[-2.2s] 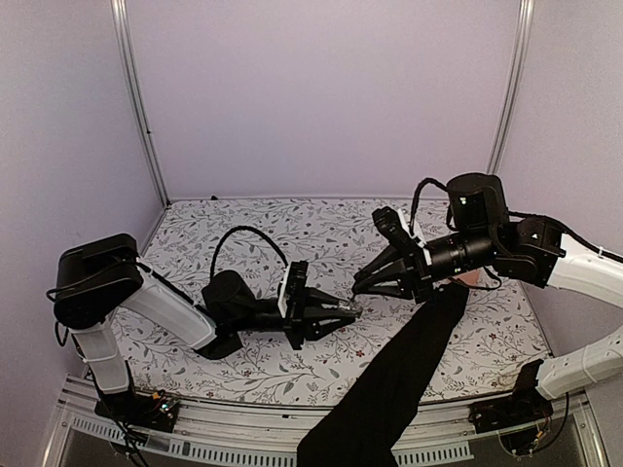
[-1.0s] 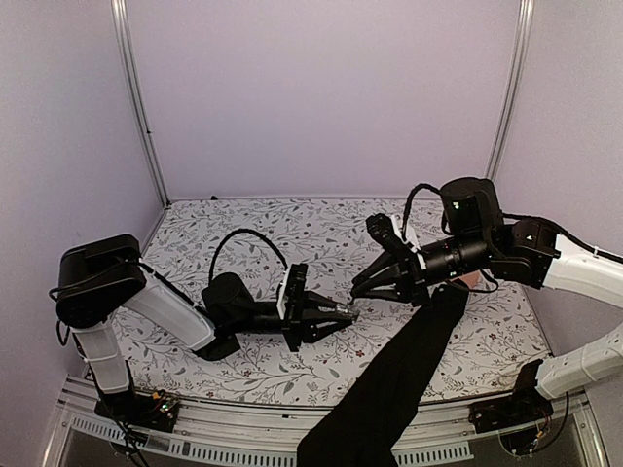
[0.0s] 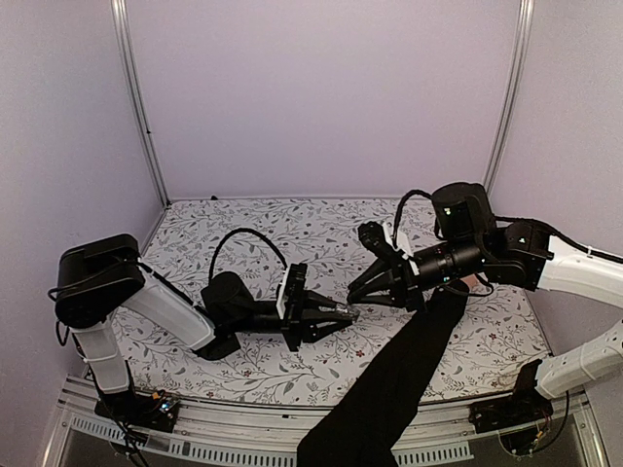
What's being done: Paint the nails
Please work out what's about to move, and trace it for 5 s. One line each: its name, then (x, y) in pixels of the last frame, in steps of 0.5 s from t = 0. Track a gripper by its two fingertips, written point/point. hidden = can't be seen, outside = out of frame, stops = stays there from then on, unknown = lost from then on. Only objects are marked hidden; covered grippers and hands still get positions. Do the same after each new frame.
clear nail polish bottle: (348, 311) (347, 310) (344, 303) (338, 276) (335, 270) (344, 282) (350, 290) (357, 298) (356, 300) (351, 290) (349, 266)
black brush cap: (352, 293) (351, 294) (348, 289) (341, 262) (342, 251) (346, 264) (353, 274) (363, 283) (356, 283) (350, 272) (347, 249)
robot's left gripper: (351, 311)/(350, 319) (351, 309)/(350, 317) (350, 305)/(349, 313) (342, 274)/(345, 280) (343, 262)/(347, 269) (350, 277)/(350, 285) (358, 291)/(353, 299) (363, 300)/(358, 307) (362, 301)/(356, 308) (357, 291)/(353, 298) (353, 265)/(355, 272)
robot's right gripper: (351, 297)/(351, 291) (349, 300)/(349, 293) (347, 297)/(346, 290) (337, 265)/(338, 259) (331, 266)/(340, 248) (346, 285)/(352, 247) (363, 295)/(351, 251) (360, 297)/(349, 273) (352, 288)/(348, 279) (347, 278)/(344, 269) (336, 251)/(336, 244)

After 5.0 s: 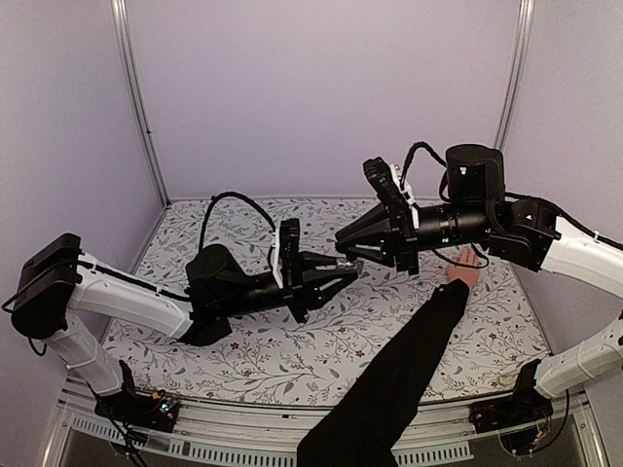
clear nail polish bottle: (349, 266) (345, 247) (346, 246) (344, 253) (345, 275) (347, 294) (347, 294) (346, 289) (341, 270) (333, 246) (324, 229)
black brush cap: (347, 249) (346, 230) (348, 230) (347, 235) (350, 258) (352, 278) (352, 278) (348, 273) (343, 253) (334, 230) (325, 212)
robot's left gripper: (353, 263)/(355, 270) (346, 240)/(352, 246) (346, 235)/(351, 242) (347, 249)/(348, 257) (354, 289)/(349, 298) (353, 294)/(347, 302) (354, 296)/(348, 304) (353, 291)/(347, 299) (346, 268)/(345, 276) (334, 242)/(337, 248) (325, 228)/(330, 232)
robot's right gripper: (336, 248)/(336, 242) (335, 223)/(337, 218) (337, 235)/(342, 224) (350, 274)/(350, 236) (361, 288)/(349, 251) (358, 293)/(345, 267) (350, 283)/(346, 274) (347, 280)/(344, 272) (339, 259)/(338, 251) (328, 230)/(330, 225) (321, 229)/(328, 220)

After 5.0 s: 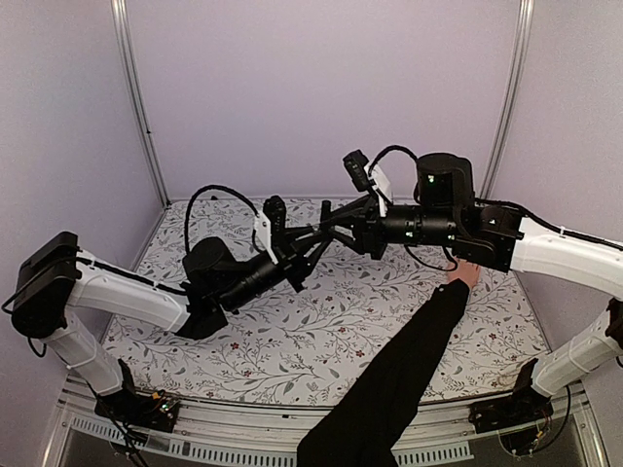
clear nail polish bottle: (324, 229) (329, 247) (339, 276) (344, 284) (346, 288) (344, 276) (337, 252) (333, 228) (335, 223) (340, 228) (344, 240)
black brush cap: (325, 212) (333, 230) (344, 259) (350, 269) (350, 272) (344, 259) (336, 237) (332, 212) (336, 207) (343, 212) (349, 223)
robot's left gripper: (325, 227)/(330, 232) (334, 235)/(336, 241) (347, 280)/(343, 287) (353, 288)/(347, 295) (353, 290)/(347, 297) (351, 279)/(347, 287) (341, 251)/(341, 259) (335, 225)/(340, 231) (336, 220)/(342, 225) (346, 227)/(352, 233) (347, 235)/(349, 242)
robot's right gripper: (321, 228)/(328, 219) (341, 252)/(351, 223) (362, 278)/(353, 240) (351, 286)/(341, 260) (346, 278)/(343, 268) (343, 267)/(340, 259) (330, 240)/(330, 233) (325, 212)/(327, 207) (329, 205)/(333, 202) (329, 224)/(339, 214) (347, 252)/(355, 220)

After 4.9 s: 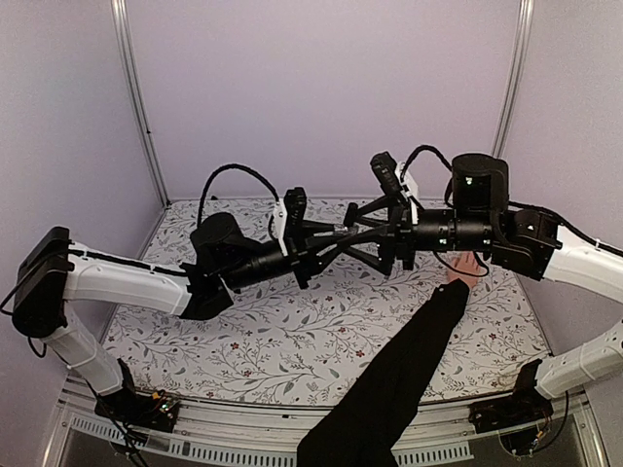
clear nail polish bottle: (346, 231) (340, 277) (346, 289) (347, 288) (347, 288) (342, 273) (339, 252) (335, 230) (337, 228) (340, 238) (343, 277)
black brush cap: (350, 214) (343, 260) (351, 271) (349, 271) (347, 271) (342, 257) (338, 236) (335, 214) (337, 213) (350, 223) (351, 264)
robot's left gripper: (349, 231)/(352, 238) (346, 277)/(342, 286) (354, 291)/(349, 298) (355, 290)/(349, 297) (354, 288)/(348, 295) (349, 272)/(345, 280) (343, 241)/(344, 248) (338, 228)/(343, 233) (339, 227)/(345, 232) (351, 236)/(355, 243) (353, 278)/(351, 288)
robot's right gripper: (338, 246)/(351, 218) (367, 273)/(360, 232) (357, 288)/(343, 254) (347, 283)/(340, 267) (344, 277)/(341, 268) (338, 263)/(336, 255) (331, 232)/(333, 226) (328, 215)/(333, 211) (331, 212)/(335, 209) (326, 238)/(342, 216) (349, 281)/(344, 242)

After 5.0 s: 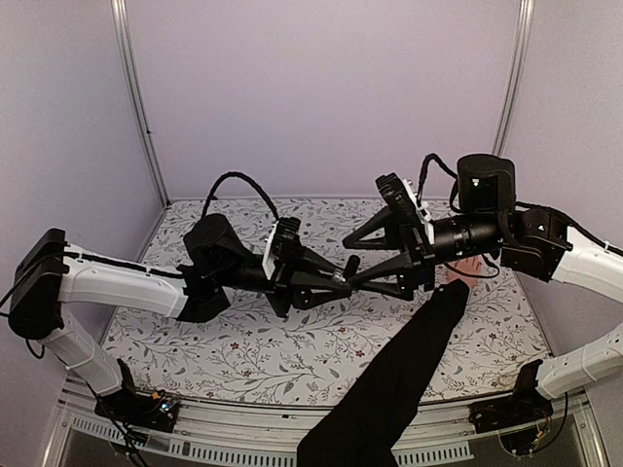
clear nail polish bottle: (344, 280) (349, 293) (348, 295) (347, 291) (344, 270) (341, 233) (339, 214) (341, 210) (344, 218) (347, 236) (349, 257)
black brush cap: (351, 267) (354, 278) (351, 278) (346, 274) (343, 253) (339, 217) (339, 199) (343, 195) (350, 203) (354, 220) (353, 242)
robot's left gripper: (353, 280)/(350, 289) (356, 294)/(350, 302) (355, 295)/(349, 303) (355, 290)/(349, 299) (351, 267)/(348, 276) (343, 227)/(346, 234) (340, 212)/(347, 216) (341, 207)/(349, 212) (348, 214)/(355, 219) (352, 226)/(357, 232) (352, 269)/(349, 278)
robot's right gripper: (351, 283)/(345, 245) (359, 286)/(347, 259) (351, 290)/(343, 275) (345, 282)/(341, 273) (339, 260)/(337, 252) (330, 216)/(332, 210) (332, 198)/(336, 194) (335, 193)/(340, 190) (337, 203)/(348, 197) (339, 235)/(358, 209) (364, 268)/(358, 230)

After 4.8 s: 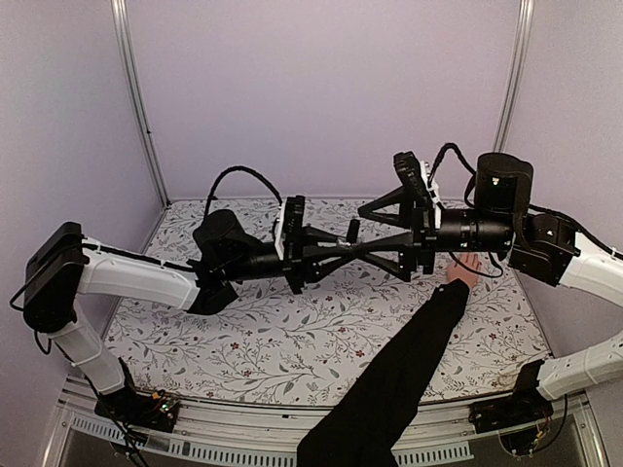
clear nail polish bottle: (349, 246) (349, 271) (351, 283) (352, 278) (350, 259) (350, 242) (350, 224) (350, 224) (356, 235) (355, 259) (353, 280)
black brush cap: (352, 231) (354, 255) (354, 268) (351, 262) (349, 244) (350, 226) (352, 209) (357, 209) (363, 220) (361, 244) (359, 266)
robot's left gripper: (353, 244)/(354, 252) (355, 281)/(350, 289) (359, 287)/(353, 294) (359, 282)/(354, 290) (356, 261)/(354, 269) (349, 230)/(352, 237) (352, 217)/(358, 222) (356, 220)/(362, 226) (359, 233)/(363, 239) (362, 274)/(359, 282) (363, 282)/(358, 291)
robot's right gripper: (354, 251)/(360, 213) (363, 279)/(351, 245) (352, 282)/(346, 266) (349, 273)/(346, 264) (344, 253)/(343, 245) (338, 218)/(340, 212) (344, 203)/(348, 200) (339, 214)/(351, 206) (345, 245)/(359, 219) (366, 272)/(361, 240) (356, 284)/(350, 267)

